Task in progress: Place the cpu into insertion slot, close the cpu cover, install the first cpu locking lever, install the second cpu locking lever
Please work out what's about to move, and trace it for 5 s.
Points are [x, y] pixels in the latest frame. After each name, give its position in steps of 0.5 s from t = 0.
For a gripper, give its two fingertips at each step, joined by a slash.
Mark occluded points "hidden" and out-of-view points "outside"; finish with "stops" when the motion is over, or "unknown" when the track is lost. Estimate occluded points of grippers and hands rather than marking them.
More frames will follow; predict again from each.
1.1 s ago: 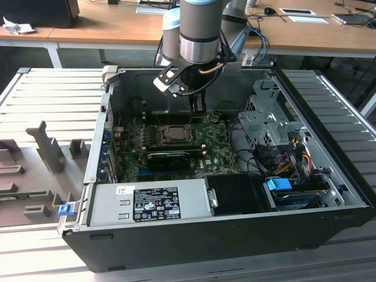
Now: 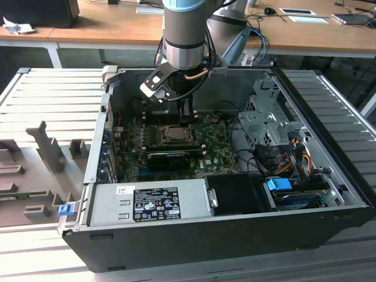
gripper: [185, 131]/[185, 130] [183, 131]/[183, 131] [182, 131]/[182, 131] [182, 131]/[182, 131] [182, 128]/[182, 128] [182, 126]/[182, 126] [182, 124]/[182, 124] [182, 123]/[182, 123] stops

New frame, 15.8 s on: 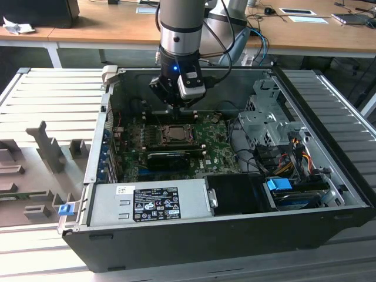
gripper: [178, 121]/[178, 121] [178, 121]/[178, 121] [177, 121]/[177, 121] [177, 121]/[177, 121] [177, 121]/[176, 121] [176, 121]/[176, 121] [174, 122]/[174, 122] [170, 122]/[170, 122] [169, 122]/[168, 122] [165, 122]/[165, 122] [161, 123]/[161, 123]

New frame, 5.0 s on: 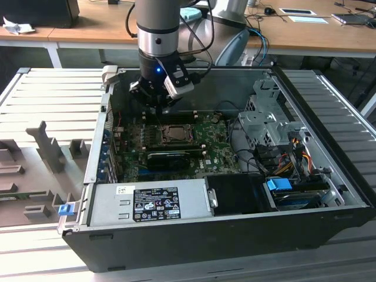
gripper: [161, 123]/[161, 123] [158, 123]/[158, 123] [155, 124]/[155, 124] [153, 124]/[153, 124] [151, 124]/[151, 124] [149, 124]/[149, 124] [149, 123]/[149, 123] [149, 122]/[148, 122] [149, 121]/[148, 121] stops

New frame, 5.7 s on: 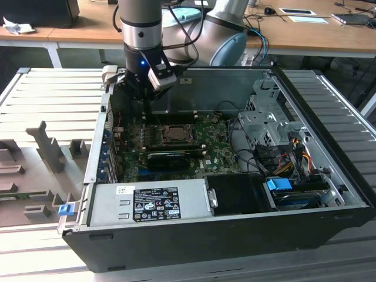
metal cpu locking lever: [157, 118] [157, 118] [157, 118] [157, 118] [158, 118] [160, 117] [164, 117] [169, 118] [174, 120] stops
gripper: [147, 116]/[147, 116] [147, 114]/[147, 114] [147, 114]/[147, 114] [148, 114]/[147, 114] [150, 114]/[150, 114] [153, 114]/[153, 114] [157, 114]/[157, 114] [160, 114]/[160, 114] [164, 114]/[164, 114] stops

